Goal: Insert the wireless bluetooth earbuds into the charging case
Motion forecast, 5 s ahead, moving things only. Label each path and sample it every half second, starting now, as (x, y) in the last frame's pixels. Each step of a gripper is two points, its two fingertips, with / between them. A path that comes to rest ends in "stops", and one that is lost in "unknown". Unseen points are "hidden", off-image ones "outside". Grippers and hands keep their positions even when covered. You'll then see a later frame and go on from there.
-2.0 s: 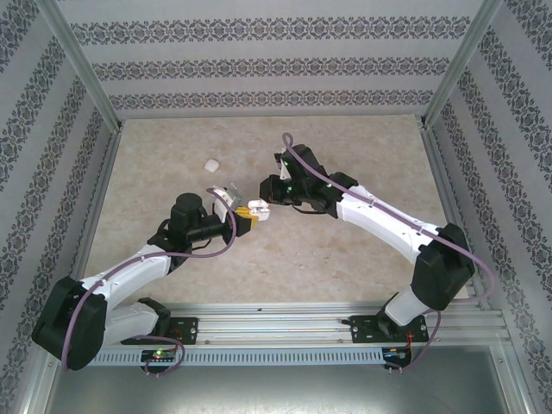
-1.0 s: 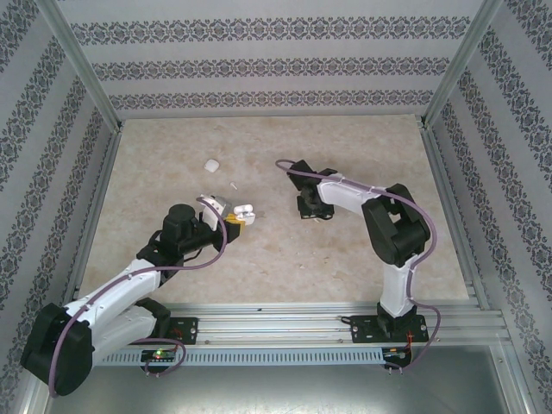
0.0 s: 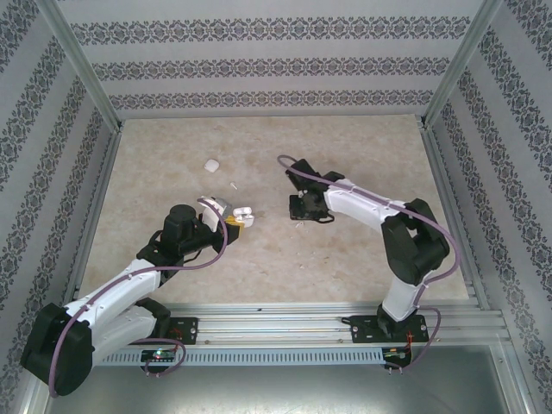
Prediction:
white open charging case: (243, 216) (244, 217) (243, 216) (243, 218) (245, 220) (251, 219) (256, 211) (257, 202) stops
white earbud: (300, 224) hidden hidden hidden hidden hidden hidden (270, 192) (269, 193) (270, 196) (270, 198)
robot's left gripper: (239, 222)/(241, 224) (239, 222)/(242, 225) (239, 222)/(241, 224) (239, 222)/(241, 225) (240, 225)/(243, 227) (245, 227)/(247, 230) (251, 213)/(253, 215) (252, 207)/(254, 210) stops
robot's right gripper: (297, 214)/(306, 215) (299, 227)/(309, 231) (298, 226)/(306, 229) (298, 225)/(305, 228) (293, 217)/(296, 218) (292, 206)/(294, 206) (274, 196)/(275, 196) (272, 195)/(273, 195) (269, 197)/(269, 197) (270, 200)/(270, 200) (271, 203)/(272, 202)

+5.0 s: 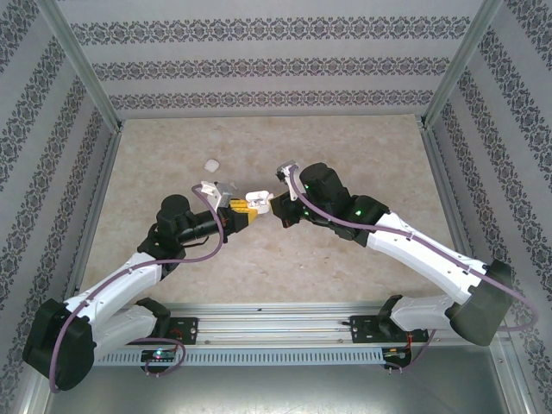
robot's right gripper: (271, 203)/(272, 202) (269, 205)/(273, 202) (261, 204)/(268, 200) (256, 204)/(266, 200) (255, 202)/(267, 198) (273, 191)/(278, 191) (270, 197)/(273, 197) (266, 201)/(268, 201) (263, 199)/(267, 199) (266, 193)/(274, 193) (264, 196)/(277, 196)

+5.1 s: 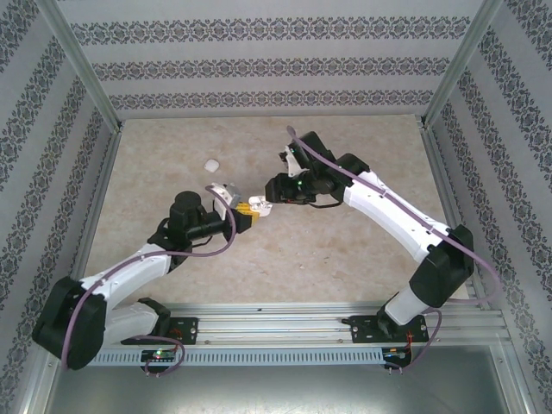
white open charging case: (260, 206) (262, 220) (262, 223) (260, 226) (262, 225) (263, 223) (262, 215) (258, 206) (257, 208) (256, 209) (253, 210)
white earbud: (268, 205) (269, 221) (268, 224) (269, 225) (272, 225) (274, 221) (274, 213) (272, 204) (270, 205) (268, 206) (276, 210)
robot's left gripper: (254, 210)/(257, 213) (257, 223)/(259, 225) (257, 226)/(259, 228) (255, 229)/(257, 231) (256, 228)/(258, 231) (259, 226)/(261, 228) (257, 217)/(259, 220) (253, 211)/(254, 214) (251, 212)/(253, 215) (251, 213)/(253, 216) (244, 218)/(246, 220)
robot's right gripper: (268, 196)/(281, 197) (269, 208)/(279, 211) (264, 220)/(272, 222) (278, 224)/(284, 226) (276, 218)/(284, 221) (271, 217)/(281, 220) (272, 204)/(281, 207) (276, 200)/(287, 203) (265, 202)/(276, 205) (265, 201)/(269, 203) (288, 196)/(291, 197)

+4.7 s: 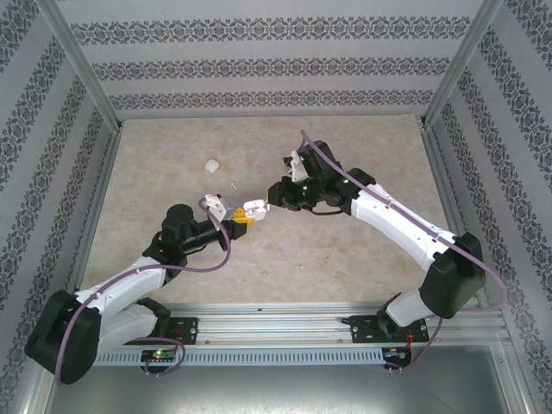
white open charging case: (255, 210) (251, 211) (246, 212) (241, 213) stops
white earbud: (267, 207) (282, 212) (296, 218) (310, 223) hidden hidden hidden hidden hidden (330, 227) (330, 227)
robot's left gripper: (249, 215)/(251, 218) (241, 217)/(243, 219) (236, 217)/(239, 219) stops
robot's right gripper: (268, 200)/(271, 202) (307, 203)/(311, 204) (326, 220)/(330, 220) (311, 224)/(321, 225) (314, 220)/(324, 225) (307, 220)/(317, 228) (311, 217)/(314, 219) (322, 215)/(324, 216) (336, 221)/(338, 220) (326, 228)/(334, 221) (310, 219)/(322, 216)

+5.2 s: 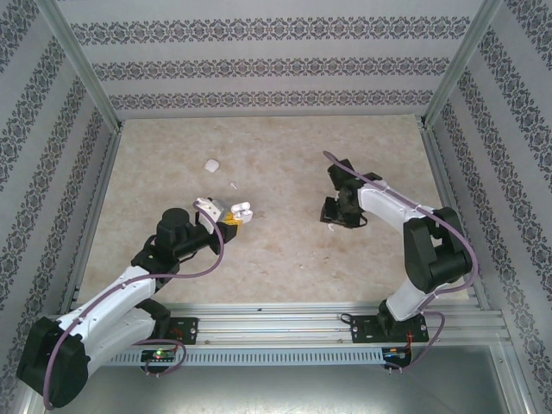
white open charging case: (241, 213) (243, 213) (243, 214) (242, 214) (241, 215) (242, 215) (248, 219) (256, 221) stops
robot's left gripper: (237, 218)/(239, 221) (238, 218)/(241, 221) (238, 218)/(241, 221) (237, 220)/(240, 223) (236, 220)/(239, 223) (236, 220)/(239, 223) (244, 226)/(246, 229) (251, 225)/(253, 228) stops
robot's right gripper: (326, 221)/(338, 224) (323, 221)/(332, 225) (325, 223)/(328, 223) (331, 215)/(334, 215) (327, 218)/(334, 213) (315, 218)/(323, 216) (333, 222)/(343, 223) (327, 217)/(335, 218) (328, 218)/(331, 219) (321, 225)/(329, 226) (323, 228)/(332, 230)

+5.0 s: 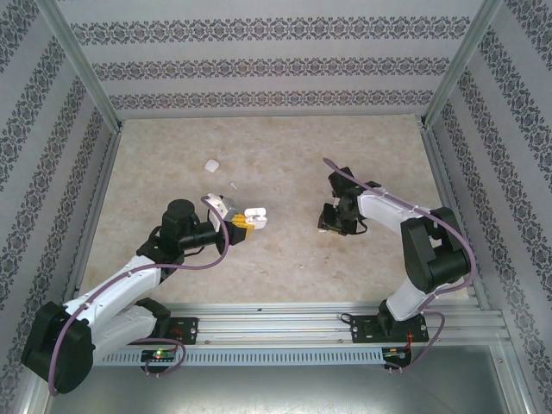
white earbud: (323, 230) (323, 230) (326, 229) hidden hidden hidden (310, 232) (310, 232) (309, 231) (309, 231) hidden
robot's right gripper: (323, 227)/(332, 230) (322, 227)/(329, 231) (324, 228)/(327, 229) (323, 227)/(325, 228) (316, 225)/(318, 225) (309, 235)/(317, 234) (306, 229)/(318, 230) (307, 228)/(318, 231) (308, 229)/(314, 230) (308, 225)/(311, 225) (290, 191)/(293, 190)

